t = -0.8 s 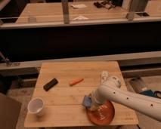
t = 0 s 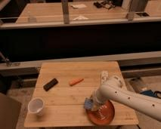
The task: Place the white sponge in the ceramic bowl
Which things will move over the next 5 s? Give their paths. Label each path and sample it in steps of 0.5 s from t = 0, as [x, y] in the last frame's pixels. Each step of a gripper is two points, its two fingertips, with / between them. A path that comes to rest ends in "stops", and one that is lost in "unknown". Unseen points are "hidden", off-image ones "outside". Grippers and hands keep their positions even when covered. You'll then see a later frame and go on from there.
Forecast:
blue-gray sponge: [92, 105] [92, 106] [93, 105] [93, 105] [93, 105] [95, 106] [98, 110] [100, 111] stops
robot's right gripper: [92, 106]/[91, 101] [92, 107]/[91, 99] [93, 108]/[91, 99] [94, 109]/[92, 98] [95, 111]/[92, 97] [95, 113]/[92, 96] stops

